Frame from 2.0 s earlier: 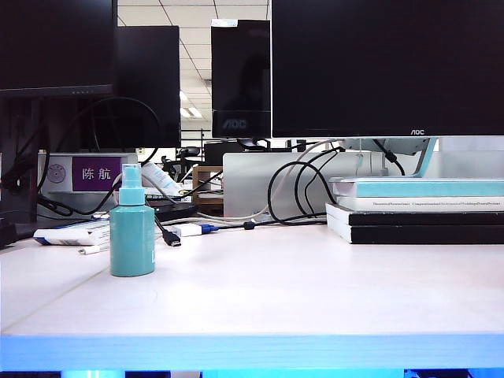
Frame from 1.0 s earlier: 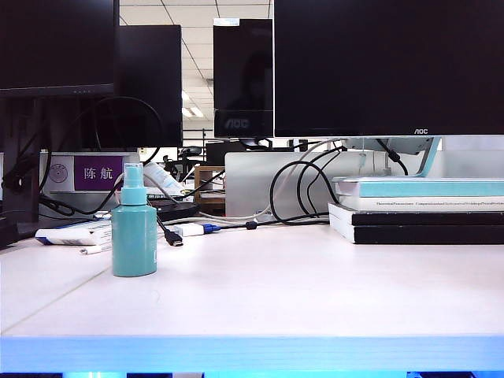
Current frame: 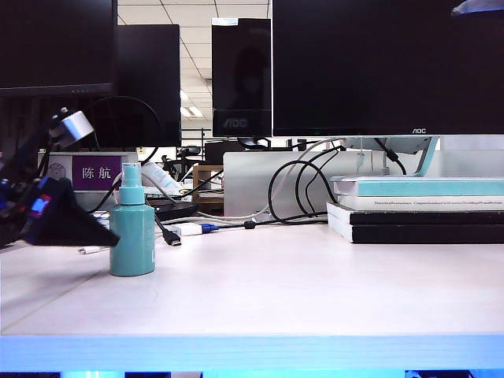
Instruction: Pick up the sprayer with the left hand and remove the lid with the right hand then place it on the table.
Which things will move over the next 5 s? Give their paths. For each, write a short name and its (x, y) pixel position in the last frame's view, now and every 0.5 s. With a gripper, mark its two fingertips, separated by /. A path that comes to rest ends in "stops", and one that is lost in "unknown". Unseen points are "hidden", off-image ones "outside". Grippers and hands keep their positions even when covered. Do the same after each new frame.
teal spray bottle: (132, 226) (132, 226) (132, 226) (132, 226) (167, 192) (293, 102) (372, 33) (420, 1) (434, 4) (437, 12) (423, 28)
clear plastic lid: (131, 175) (131, 175) (131, 175) (131, 175) (158, 139) (272, 51) hidden hidden hidden hidden hidden
left gripper: (119, 239)/(96, 225) (132, 226)/(108, 217) (142, 229)/(119, 220) (152, 234)/(132, 224) (180, 192)/(154, 204) (299, 85)/(278, 130) (377, 26)/(356, 60) (424, 0)/(402, 25) (437, 0)/(417, 29) (440, 0)/(421, 40) (431, 1)/(405, 56)
right gripper: (436, 0)/(452, 12) (428, 15)/(447, 47) (425, 20)/(444, 52) (424, 18)/(443, 51) (420, 9)/(435, 44) (383, 1)/(397, 15) outside outside outside outside outside

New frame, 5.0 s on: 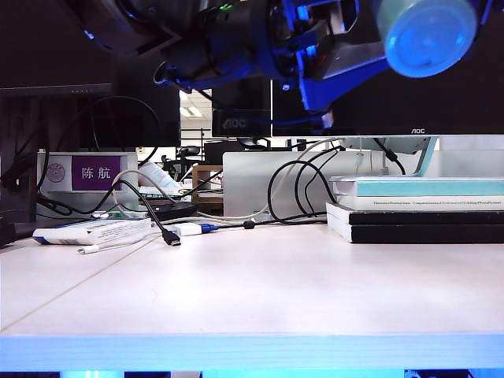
teal spray bottle: (424, 26) (413, 62) (304, 165) (261, 190) (249, 223) (243, 222) stops
clear plastic lid: hidden hidden (419, 85) (408, 227) (402, 238) (402, 249) (390, 252) stops
left gripper: (432, 0)/(406, 54) (426, 27)/(397, 89) (315, 158)/(289, 164) (278, 201)/(249, 196) (268, 232)/(239, 222) (263, 229)/(229, 220) (257, 159)/(219, 156) outside outside outside outside
right gripper: outside (383, 6)/(398, 23) (400, 74)/(416, 83) (393, 214)/(413, 215) (383, 229)/(407, 228) (383, 237)/(410, 237) (373, 162)/(416, 163) outside outside outside outside

